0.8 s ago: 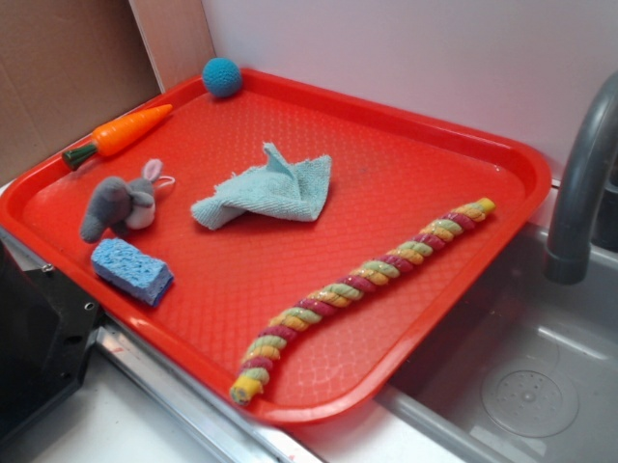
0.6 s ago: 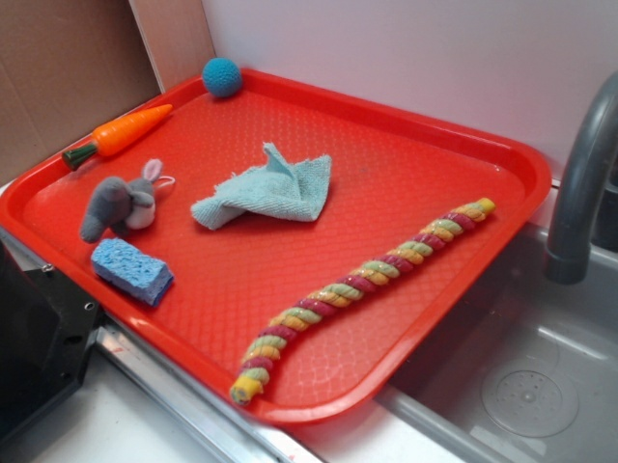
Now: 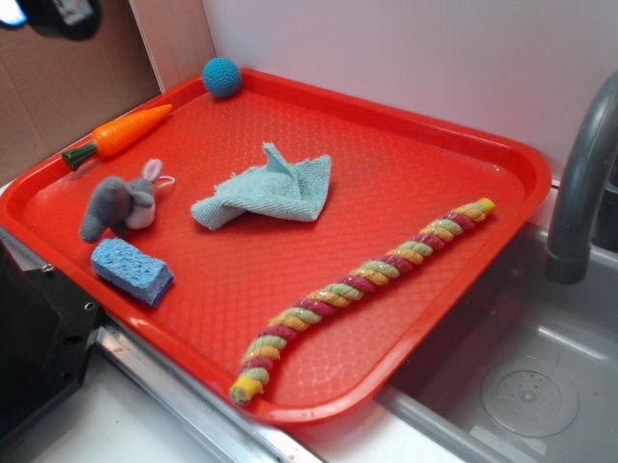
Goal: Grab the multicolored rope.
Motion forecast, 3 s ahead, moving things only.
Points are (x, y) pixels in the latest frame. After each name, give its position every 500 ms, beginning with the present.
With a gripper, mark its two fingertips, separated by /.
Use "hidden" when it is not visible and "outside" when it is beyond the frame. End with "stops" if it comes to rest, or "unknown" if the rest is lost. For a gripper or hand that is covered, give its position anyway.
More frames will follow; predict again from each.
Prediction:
multicolored rope: (351, 287) (351, 287) (351, 287) (351, 287) (345, 271) (328, 232) (311, 193)
robot's right gripper: (43, 42)/(96, 50) (178, 141)/(239, 157) (264, 248)/(331, 287) (294, 302)/(360, 346) (309, 318)/(365, 356) (325, 326)/(353, 345) (270, 215)/(296, 225)

